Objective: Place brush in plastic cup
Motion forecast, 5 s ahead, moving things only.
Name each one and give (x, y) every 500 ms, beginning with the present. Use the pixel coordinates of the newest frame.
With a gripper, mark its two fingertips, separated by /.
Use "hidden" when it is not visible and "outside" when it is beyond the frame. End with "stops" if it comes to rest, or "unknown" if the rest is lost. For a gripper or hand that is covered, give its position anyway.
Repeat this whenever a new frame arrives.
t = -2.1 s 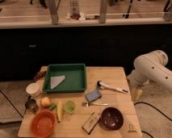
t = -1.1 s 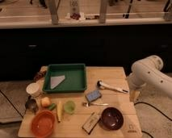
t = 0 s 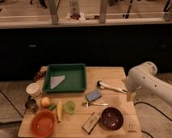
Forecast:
robot's right gripper: (129, 100)/(123, 82) (126, 99)/(119, 82) (122, 97)/(115, 81) (120, 96)/(112, 81) (119, 94)/(110, 80) (117, 94)/(109, 80) (117, 94)/(108, 81) (117, 95)/(108, 82) (116, 94)/(110, 84) (113, 89)/(113, 88) (115, 87)/(114, 86)

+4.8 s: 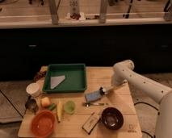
white dish brush with black bristles: (113, 88) (113, 85) (112, 84) (109, 84) (106, 84) (104, 85) (102, 86) (99, 88) (96, 90) (94, 92) (92, 94)
robot's right gripper: (114, 88)/(113, 88) (115, 86)/(114, 85) (114, 85)/(113, 84) (112, 85)/(111, 84) (109, 84)/(109, 83) (107, 85)/(106, 84) (105, 86)/(104, 85) (103, 88)/(102, 87) (101, 89)/(100, 88) (101, 91)/(95, 88) (95, 92)/(94, 92)

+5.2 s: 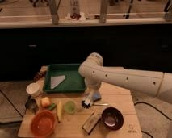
white dish brush with black bristles: (91, 95) (88, 98) (85, 101) (85, 105) (85, 108) (85, 109) (87, 112) (89, 113) (91, 114) (92, 116) (92, 117)
robot's right gripper: (95, 93)/(93, 92) (93, 97)/(87, 95) (90, 99)/(86, 97) (88, 102)/(86, 101) (89, 104)/(86, 103) (88, 106)/(86, 105) (91, 109)/(86, 107) (92, 110)/(89, 109) (94, 111)/(90, 109) (95, 112)/(91, 111) (97, 114)/(93, 113)

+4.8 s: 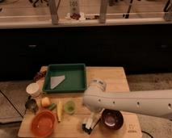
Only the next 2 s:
white dish brush with black bristles: (93, 118) (91, 117) (84, 113) (78, 110) (72, 109)
robot's right gripper: (96, 113)/(92, 112) (93, 113)/(92, 112) (87, 109)/(86, 109) (80, 106)/(79, 106) (73, 106)/(72, 105)

